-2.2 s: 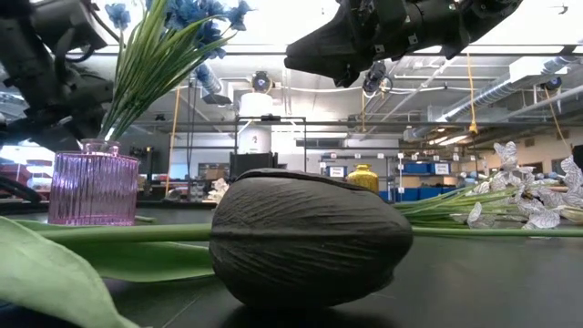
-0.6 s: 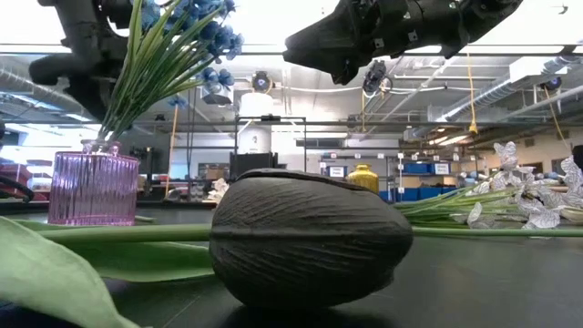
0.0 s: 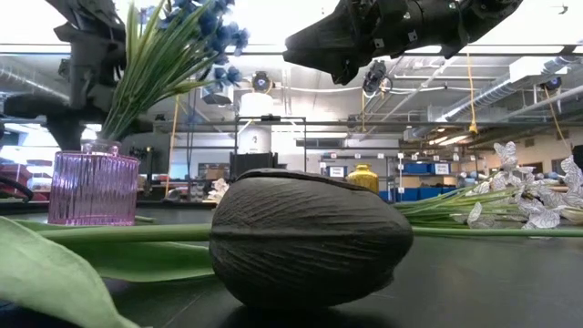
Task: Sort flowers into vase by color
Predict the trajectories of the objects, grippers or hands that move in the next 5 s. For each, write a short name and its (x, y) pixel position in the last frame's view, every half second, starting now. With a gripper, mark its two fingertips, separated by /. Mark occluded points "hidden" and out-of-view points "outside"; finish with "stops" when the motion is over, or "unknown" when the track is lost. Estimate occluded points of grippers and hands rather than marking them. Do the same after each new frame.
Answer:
white tulip: (98, 214) (98, 214) (99, 214) (101, 214) (131, 207) (150, 178) (171, 121) (205, 90) (232, 74) (255, 50) (277, 28)
left gripper: (98, 169)/(77, 170) (103, 194)/(79, 196) (107, 211)/(86, 213) (101, 215)/(93, 216) (119, 206)/(112, 207) (143, 177)/(137, 178) (178, 125)/(174, 125) (210, 94)/(206, 94) (236, 77)/(231, 77) (261, 51)/(256, 50) (281, 24)/(277, 23)
right gripper: (283, 56)/(286, 43) (283, 56)/(286, 43) (283, 56)/(286, 43) (283, 56)/(286, 43) (283, 57)/(286, 43) (284, 58)/(286, 44) (285, 61)/(287, 49) (295, 86)/(288, 76) (305, 92)/(297, 82) (327, 61)/(320, 50) (328, 32)/(324, 26)

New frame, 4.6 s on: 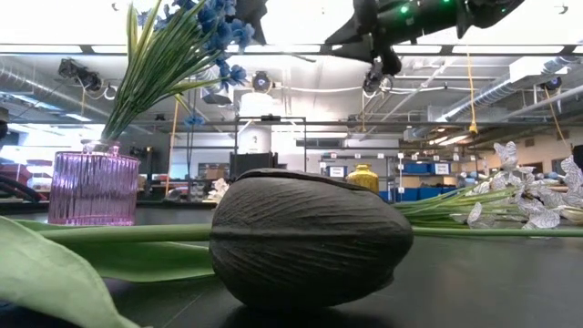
white tulip: (260, 45) (282, 24) (295, 11) (295, 10) (295, 9) (295, 8) (294, 4) (295, 2) (303, 11) (309, 24) (321, 45)
left gripper: (266, 45)/(261, 44) (285, 18)/(281, 18) (297, 2)/(292, 2) (297, 2)/(292, 1) (296, 1)/(292, 0) (295, 1)/(291, 0) (293, 2)/(288, 1) (293, 4)/(287, 3) (294, 10)/(289, 7) (278, 0)/(271, 0) outside
right gripper: (332, 53)/(325, 42) (328, 27)/(323, 21) (322, 11)/(319, 9) (315, 11)/(312, 8) (307, 10)/(304, 8) (301, 8)/(299, 6) (297, 4)/(298, 3) (294, 0)/(297, 0) (298, 4)/(300, 2) (304, 18)/(305, 14) (317, 36)/(318, 33)

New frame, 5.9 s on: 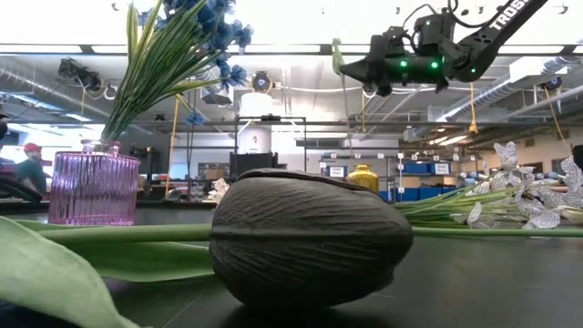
white tulip: (343, 82) (346, 83) (349, 84) (350, 91) (351, 93) (351, 93) (350, 93) (348, 97) (348, 103) (349, 107) (346, 114)
right gripper: (340, 69)/(341, 67) (343, 67)/(344, 65) (346, 65)/(346, 63) (346, 70)/(347, 68) (346, 72)/(347, 71) (346, 73)/(347, 71) (345, 74)/(346, 72) (343, 79)/(344, 77) (343, 88)/(344, 85) (343, 92)/(344, 90) (347, 99)/(345, 95)

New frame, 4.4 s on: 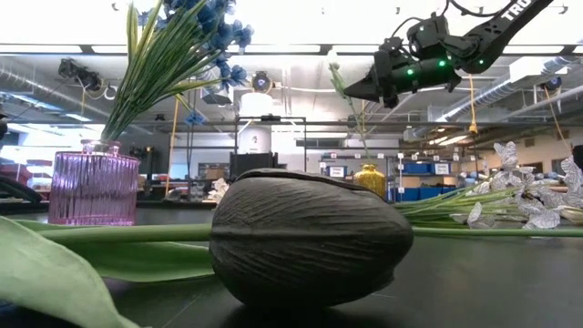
white tulip: (349, 107) (347, 112) (344, 119) stops
right gripper: (343, 92)/(344, 90) (346, 97)/(345, 93) (351, 101)/(348, 95) (364, 87)/(362, 80) (392, 70)/(392, 60) (437, 72)/(437, 61) (504, 93)/(495, 83) (560, 132)/(548, 120) (581, 181)/(579, 169) (581, 201)/(581, 193) (581, 212)/(581, 205)

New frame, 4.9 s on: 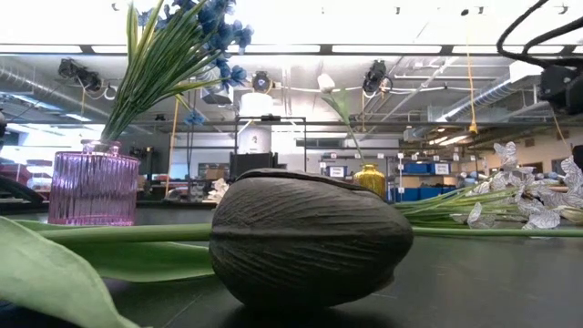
yellow tulip: hidden hidden hidden hidden (543, 186) (524, 143) (497, 72) (490, 25) (487, 12) (478, 11) (462, 13)
right gripper: (581, 211)/(581, 204) (581, 213)/(581, 207) (581, 214)/(581, 210) (581, 207)/(581, 204) (581, 195)/(581, 192) (549, 145)/(545, 142) (498, 71)/(494, 67) (468, 16)/(464, 15) outside outside outside

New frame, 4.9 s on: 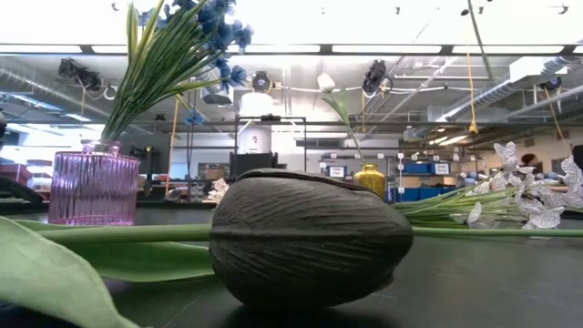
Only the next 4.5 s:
yellow tulip: (471, 11) (428, 20) (385, 30) (365, 51) (356, 73) (353, 86) (351, 90) (350, 94) (351, 102) (353, 111)
right gripper: outside outside (373, 28)/(373, 24) (363, 45)/(363, 41) (353, 64)/(353, 61) (349, 76)/(350, 73) (348, 81)/(349, 78) (347, 86)/(348, 83) (349, 95)/(350, 92) (352, 106)/(353, 102)

